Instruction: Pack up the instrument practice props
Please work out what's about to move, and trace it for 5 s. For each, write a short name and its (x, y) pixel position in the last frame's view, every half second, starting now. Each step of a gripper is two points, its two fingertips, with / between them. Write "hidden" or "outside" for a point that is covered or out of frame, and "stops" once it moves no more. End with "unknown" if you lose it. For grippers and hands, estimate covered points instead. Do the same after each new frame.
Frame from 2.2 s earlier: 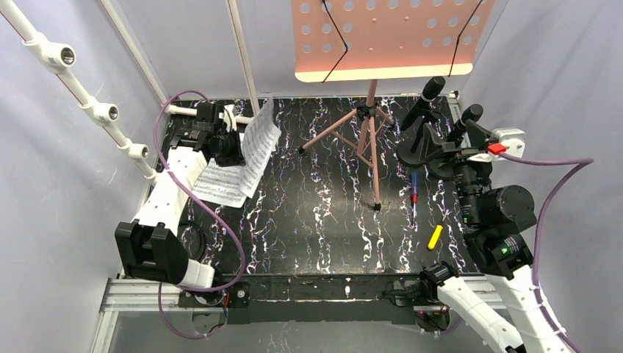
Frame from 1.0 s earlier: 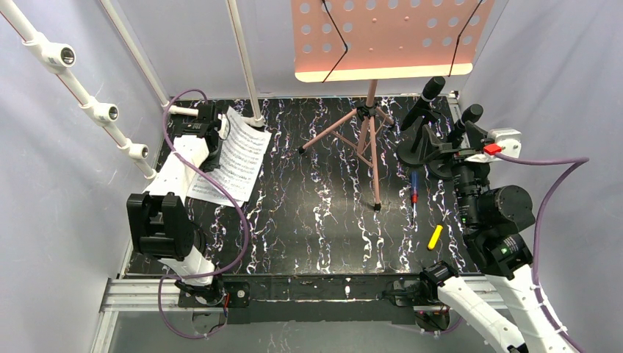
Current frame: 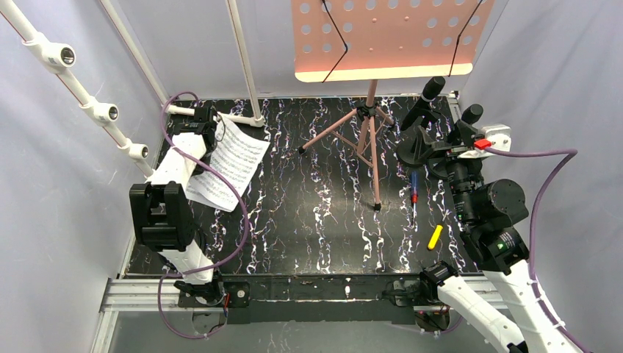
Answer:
robot's left gripper: (187, 175)/(188, 175) (179, 183)/(180, 183) (179, 184)/(202, 182) (228, 171)/(254, 178) (237, 163)/(261, 171) (233, 153)/(257, 159) (242, 137)/(269, 137) (237, 140)/(265, 139) (250, 148)/(274, 153) (262, 152)/(285, 160) (279, 150)/(300, 157)
robot's right gripper: (417, 125)/(456, 120) (415, 126)/(454, 120) (411, 127)/(449, 122) (408, 134)/(445, 127) (406, 142)/(442, 132) (396, 145)/(430, 134) (363, 148)/(391, 139) (363, 121)/(388, 116) (361, 110)/(381, 103) (362, 98)/(371, 94) (362, 98)/(367, 95)

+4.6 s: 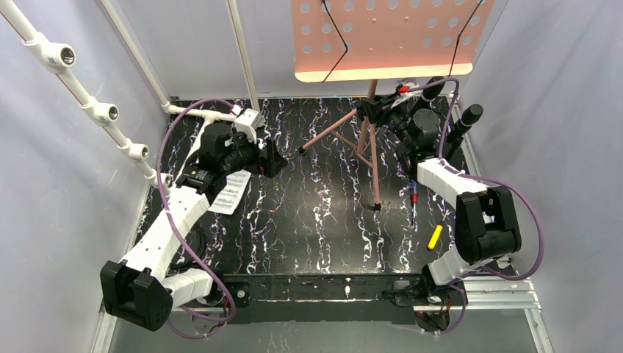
robot's left gripper: (265, 154)/(287, 162) (287, 145)/(307, 151) (322, 131)/(340, 129) (349, 117)/(357, 114) (355, 119)/(361, 115) (362, 116)/(368, 112) (361, 115)/(367, 112) (362, 115)/(364, 113) (364, 114)/(365, 106) (347, 120)/(356, 113) (342, 121)/(356, 138)

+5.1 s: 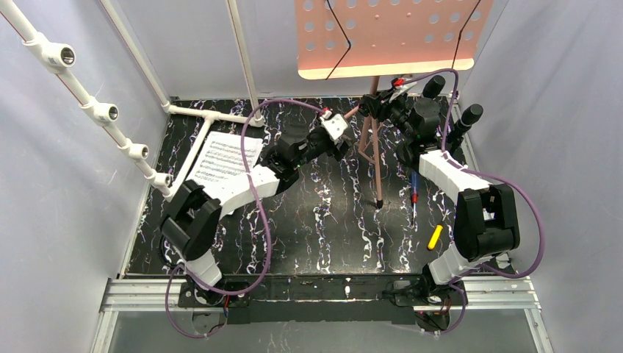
robot's left gripper: (343, 119)/(357, 138) (354, 100)/(366, 120) (361, 107)/(368, 122) (362, 107)/(365, 114) (362, 110)/(364, 112) (358, 114)/(360, 113) (351, 123)/(356, 118) (336, 119)/(349, 127) (353, 116)/(360, 134) (360, 110)/(364, 126) (362, 109)/(365, 119)

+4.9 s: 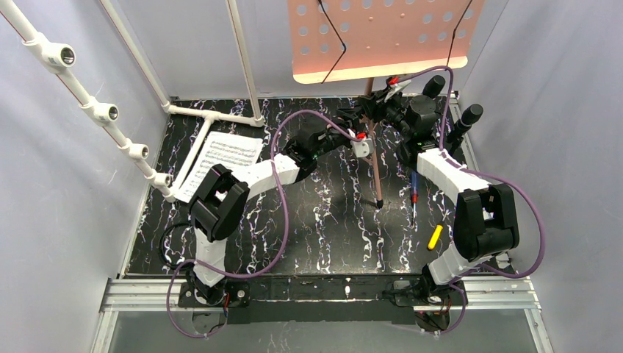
robot's left gripper: (362, 109)/(365, 122) (363, 110)/(364, 113) (357, 110)/(359, 111) (354, 110)/(355, 109) (353, 113)/(354, 110) (341, 113)/(347, 105) (342, 125)/(354, 138) (353, 115)/(360, 131) (356, 109)/(361, 123) (357, 112)/(359, 115) (352, 114)/(355, 115)

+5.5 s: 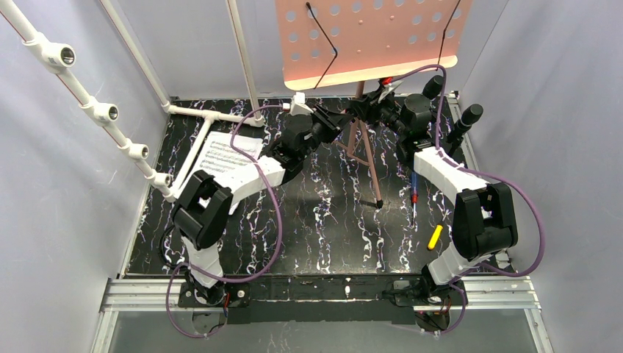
pink tripod music stand: (368, 55) (368, 55) (364, 62) (338, 73) (330, 78) (329, 78) (331, 76) (333, 74) (335, 74) (320, 78) (320, 78)
robot's left gripper: (349, 118)/(351, 115) (313, 128)/(321, 123) (283, 136)/(296, 137) (297, 137)/(311, 145) (316, 110)/(326, 122) (329, 99)/(334, 112) (335, 101)/(338, 108) (338, 103)/(339, 107) (340, 105)/(341, 109) (334, 111)/(336, 115) (330, 116)/(332, 119)
robot's right gripper: (350, 101)/(355, 98) (350, 101)/(354, 98) (348, 111)/(352, 108) (327, 129)/(330, 125) (320, 137)/(325, 130) (324, 153)/(338, 137) (341, 184)/(356, 171) (340, 177)/(342, 176) (338, 176)/(340, 174) (334, 169)/(336, 166) (325, 170)/(327, 168)

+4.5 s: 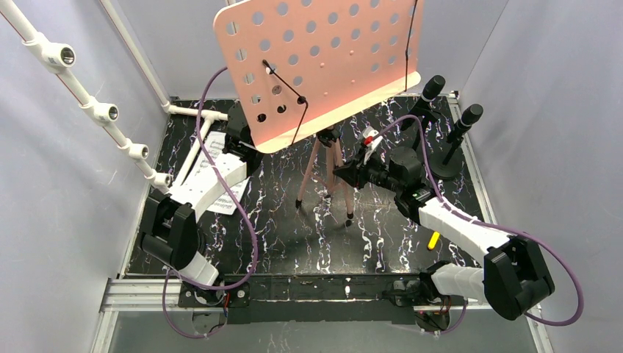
pink tripod music stand: (319, 78) (320, 78) (331, 93) (328, 92) (324, 91) (319, 92) (319, 88) (317, 85) (308, 88) (306, 93) (307, 98)
robot's left gripper: (334, 111)/(335, 115) (330, 116)/(332, 119) (332, 128)/(334, 132) (332, 127)/(334, 131) (329, 124)/(331, 128) (326, 127)/(328, 130) (325, 126)/(328, 129) (325, 128)/(327, 131) (320, 137)/(322, 139) (317, 143)/(319, 143) (315, 155)/(318, 154)
robot's right gripper: (334, 168)/(335, 166) (325, 170)/(327, 168) (315, 165)/(331, 147) (311, 165)/(328, 147) (305, 163)/(317, 151) (303, 167)/(316, 152) (296, 164)/(308, 151) (298, 166)/(309, 155) (300, 184)/(309, 172) (297, 195)/(307, 187) (300, 209)/(311, 203)

